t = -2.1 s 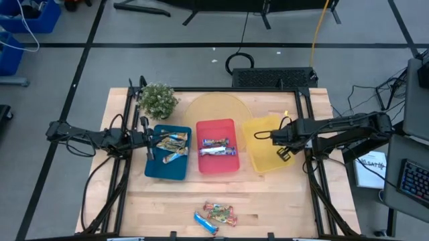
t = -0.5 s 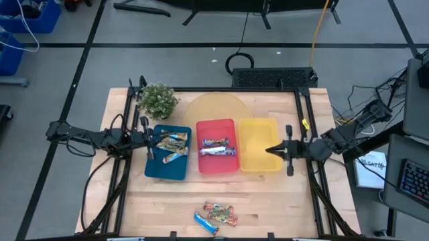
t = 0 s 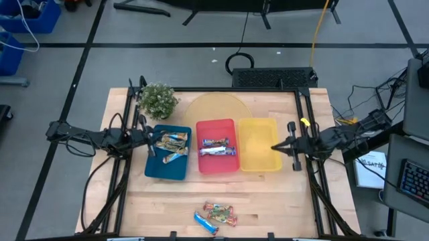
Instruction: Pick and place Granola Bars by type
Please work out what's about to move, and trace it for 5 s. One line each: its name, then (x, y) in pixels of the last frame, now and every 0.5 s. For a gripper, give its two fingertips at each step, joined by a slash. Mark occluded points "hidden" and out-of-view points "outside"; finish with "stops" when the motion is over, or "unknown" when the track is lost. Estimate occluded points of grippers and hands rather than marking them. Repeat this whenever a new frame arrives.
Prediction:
green and red granola bar: (218, 208) (218, 208) (218, 208) (218, 208) (218, 208) (218, 208) (218, 208) (218, 208) (219, 209) (222, 209) (231, 204)
robot's left gripper: (167, 129)/(168, 131) (163, 119)/(164, 121) (163, 120)/(164, 122) (172, 138)/(173, 140) (195, 151)/(195, 153) (220, 182)/(220, 185) (213, 202)/(209, 214) (211, 199)/(207, 211) (216, 199)/(212, 210) (216, 207)/(216, 208) (223, 202)/(222, 203)
robot's right gripper: (271, 148)/(271, 148) (267, 143)/(267, 143) (278, 140)/(278, 140) (279, 140)/(279, 140) (278, 141)/(278, 141) stops

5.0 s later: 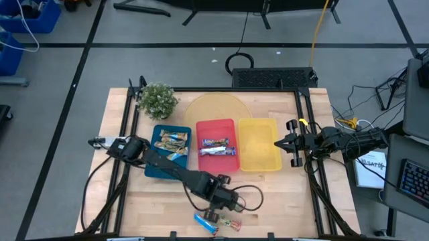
green and red granola bar: (231, 204) (256, 156) (260, 132) (257, 136) (256, 141) stops
blue granola bar: (206, 223) (206, 223) (206, 223) (206, 223) (206, 223) (206, 223) (206, 224) (206, 224) (207, 223) (212, 213) (217, 202)
robot's left gripper: (225, 201)/(224, 202) (253, 148)/(253, 149) (256, 130)/(256, 131) (255, 131)/(255, 136) (245, 157)/(244, 164) (212, 206)/(208, 216) (204, 215)/(200, 226) (207, 218)/(203, 228) (207, 221)/(205, 226) (211, 213)/(209, 217) (223, 184)/(222, 184)

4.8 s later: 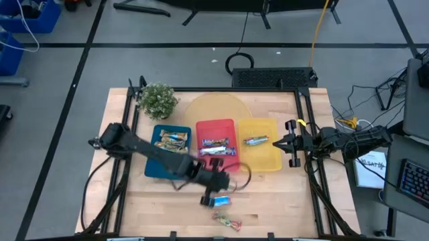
green and red granola bar: (227, 221) (227, 221) (227, 221) (227, 221) (227, 221) (227, 221) (227, 221) (227, 221) (228, 220) (232, 211) (237, 197)
robot's left gripper: (223, 187)/(223, 187) (215, 190)/(215, 190) (199, 173)/(199, 173) (193, 157)/(193, 158) stops
robot's right gripper: (273, 143)/(273, 143) (270, 150)/(270, 150) (239, 166)/(239, 166) (227, 194)/(226, 191) (232, 212)/(231, 203) (235, 231)/(233, 222) (225, 227)/(227, 217) (237, 218)/(238, 208) (241, 217)/(239, 207) (238, 218)/(237, 213) (240, 211)/(239, 206)

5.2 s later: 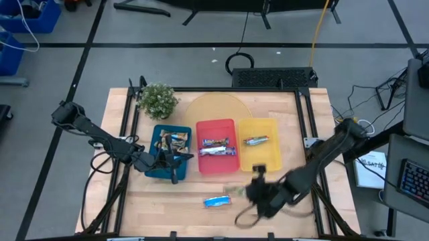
green and red granola bar: (239, 191) (257, 141) (259, 148) (259, 150) stops
robot's left gripper: (194, 155)/(194, 155) (194, 154)/(194, 155) (194, 154)/(194, 155) (195, 161)/(195, 162) (195, 162)/(195, 163) (195, 162)/(195, 163) (194, 164)/(194, 165) (192, 169)/(192, 170) stops
robot's right gripper: (246, 193)/(246, 188) (264, 146)/(264, 142) (266, 152)/(265, 149) (265, 152)/(265, 148) (266, 150)/(266, 143) (248, 152)/(249, 144) (235, 184)/(234, 175) (221, 209)/(219, 201) (219, 204)/(218, 195) (224, 205)/(222, 196) (222, 204)/(222, 202)

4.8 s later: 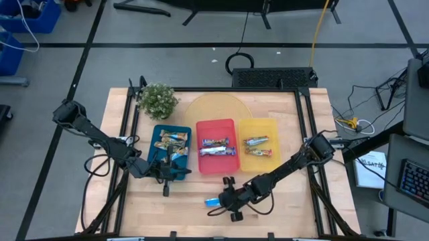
blue granola bar: (219, 202) (228, 188) (248, 160) (261, 145) stops
robot's left gripper: (191, 171)/(191, 172) (191, 171)/(191, 172) (192, 171)/(192, 171) (193, 166)/(193, 167) (195, 161)/(195, 162) (195, 161)/(195, 162) (195, 161)/(195, 162) (194, 155)/(194, 156) (183, 157)/(183, 158) (180, 167)/(180, 168) (184, 157)/(184, 157)
robot's right gripper: (221, 204)/(220, 200) (230, 191)/(229, 188) (257, 147)/(257, 145) (264, 150)/(264, 149) (263, 153)/(264, 148) (265, 154)/(267, 145) (263, 150)/(265, 142) (256, 152)/(256, 147) (262, 156)/(262, 156) (263, 150)/(263, 150) (256, 148)/(256, 148)

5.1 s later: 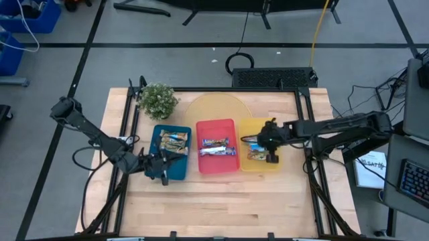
robot's left gripper: (185, 155)/(185, 155) (186, 146)/(186, 147) (186, 148)/(186, 148) (176, 142)/(176, 142) (165, 142)/(166, 142) (165, 142)/(165, 142) (164, 138)/(164, 139) (164, 138)/(164, 139) (163, 136)/(163, 136) (167, 133)/(167, 133) (167, 133)/(167, 133)
robot's right gripper: (259, 146)/(259, 146) (264, 146)/(264, 146) (272, 146)/(272, 146) (271, 143)/(271, 143) (273, 148)/(273, 148) (269, 154)/(269, 154) (270, 153)/(270, 153) (269, 158)/(269, 158) (268, 148)/(268, 148) stops

